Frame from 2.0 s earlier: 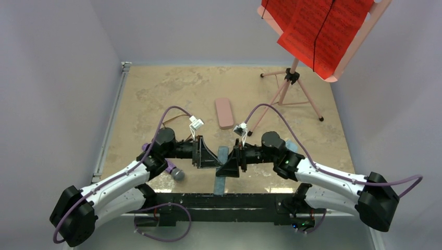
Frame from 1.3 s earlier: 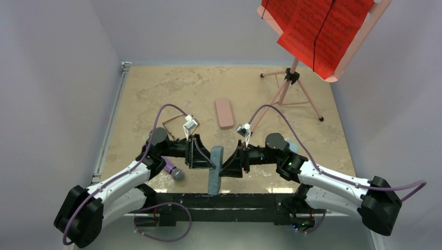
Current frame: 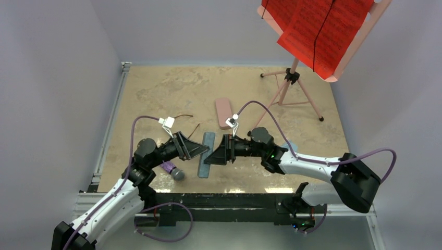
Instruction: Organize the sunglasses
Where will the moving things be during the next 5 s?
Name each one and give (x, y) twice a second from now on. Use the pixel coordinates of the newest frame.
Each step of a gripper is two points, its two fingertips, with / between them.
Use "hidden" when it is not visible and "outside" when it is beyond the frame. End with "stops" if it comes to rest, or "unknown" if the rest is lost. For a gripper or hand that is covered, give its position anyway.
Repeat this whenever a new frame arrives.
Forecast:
grey-blue glasses case with green lining: (207, 155) (206, 154) (206, 154) (209, 159) (214, 164) (217, 168) (219, 169) (221, 169) (227, 166) (237, 161) (237, 159)
robot's left gripper: (204, 147)/(208, 147) (204, 147)/(207, 147) (203, 145)/(207, 145) (208, 151)/(211, 152) (212, 154)/(212, 157) (213, 160)/(210, 162) (208, 168)/(202, 173) (211, 165)/(206, 167) (215, 163)/(212, 162) (214, 153)/(218, 146) (177, 147)/(193, 139)
robot's right gripper: (204, 161)/(208, 158) (202, 159)/(206, 156) (203, 157)/(206, 155) (209, 164)/(212, 161) (212, 166)/(215, 163) (222, 165)/(221, 164) (225, 151)/(223, 154) (225, 150)/(224, 151) (228, 153)/(229, 153) (243, 154)/(244, 155) (247, 157)/(248, 158)

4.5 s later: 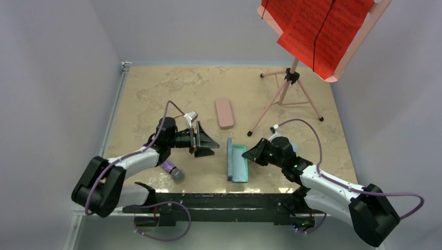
grey-blue glasses case with green lining: (238, 161) (237, 159) (233, 157) (229, 155) stops
brown sunglasses: (180, 129) (180, 129) (180, 129) (180, 129) (182, 129) (196, 136) (213, 145) (216, 149) (218, 151) stops
robot's left gripper: (214, 153)/(219, 146) (177, 148)/(193, 139) (163, 146)/(179, 136) (164, 136)/(174, 130) (173, 132)/(173, 132) (193, 131)/(193, 131) (208, 145)/(208, 145) (212, 150)/(212, 150) (216, 153)/(216, 153) stops
robot's right gripper: (243, 154)/(244, 155) (247, 157)/(248, 158) (245, 152)/(251, 159) (256, 151)/(264, 162) (258, 155)/(268, 165) (231, 166)/(237, 157) (215, 161)/(218, 149) (209, 154)/(216, 146) (220, 147)/(227, 142) (215, 147)/(224, 148) (242, 136)/(253, 140)

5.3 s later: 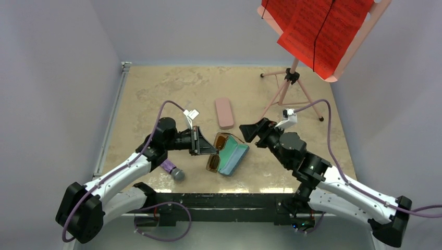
brown sunglasses: (220, 151) (220, 152) (222, 149) (218, 151) (216, 154) (224, 156) (229, 156) (230, 159) (232, 162) stops
robot's left gripper: (218, 151)/(218, 151) (219, 152)/(219, 152) (223, 148)/(223, 148) (217, 143)/(217, 143) (216, 154)/(216, 154) (224, 153)/(224, 153) (229, 154)/(229, 154) (230, 156)/(230, 156) (232, 158)/(232, 158) (232, 159)/(234, 160) (230, 159)/(239, 164)
robot's right gripper: (241, 126)/(254, 128) (226, 131)/(239, 130) (211, 141)/(222, 139) (236, 142)/(246, 143) (244, 152)/(253, 158) (242, 150)/(247, 154) (245, 152)/(247, 154) stops

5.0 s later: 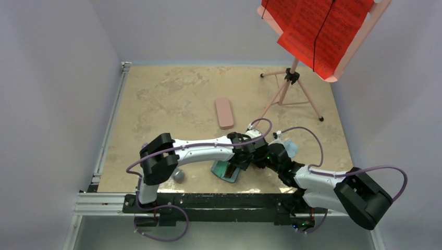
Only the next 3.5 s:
grey-blue glasses case with green lining: (230, 162) (230, 162) (232, 163) (235, 166) (235, 166) (239, 166) (244, 167) (244, 167)
robot's left gripper: (230, 159)/(240, 165) (222, 151)/(241, 159) (193, 158)/(209, 157) (219, 158)/(232, 160) (228, 161)/(240, 163) (233, 161)/(243, 162) (236, 163)/(245, 164) (215, 136)/(234, 137)
robot's right gripper: (243, 154)/(245, 155) (243, 155)/(245, 156) (243, 155)/(245, 157) (244, 157)/(245, 158) (242, 157)/(244, 159) (250, 157)/(259, 163) (252, 149)/(263, 156) (259, 141)/(273, 150)

